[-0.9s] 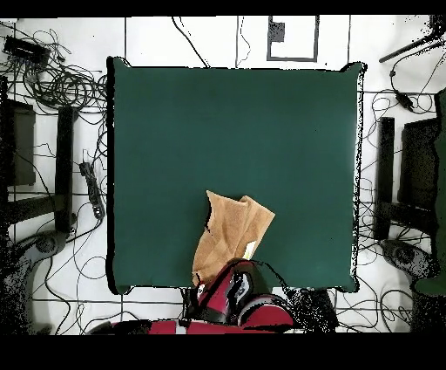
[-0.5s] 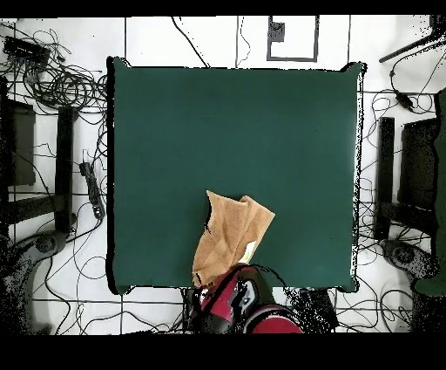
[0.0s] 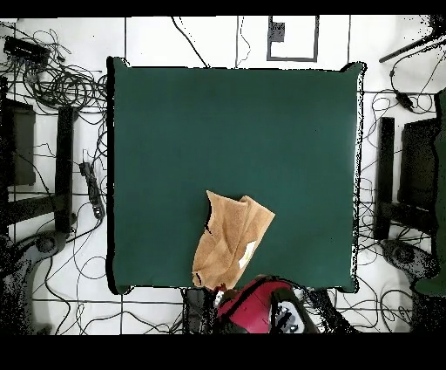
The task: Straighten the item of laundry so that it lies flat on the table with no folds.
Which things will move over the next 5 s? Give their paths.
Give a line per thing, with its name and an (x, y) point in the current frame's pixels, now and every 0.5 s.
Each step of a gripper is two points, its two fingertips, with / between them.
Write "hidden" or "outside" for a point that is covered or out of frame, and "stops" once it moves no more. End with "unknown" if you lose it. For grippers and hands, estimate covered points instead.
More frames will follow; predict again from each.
gripper: (227, 286)/(240, 289) (228, 278)/(241, 282) (225, 276)/(239, 279) (222, 272)/(235, 275) (221, 269)/(233, 272) (218, 262)/(231, 265) (217, 252)/(230, 255) (216, 242)/(229, 245) (212, 234)/(226, 235) (210, 230)/(223, 230) (207, 230)/(220, 230)

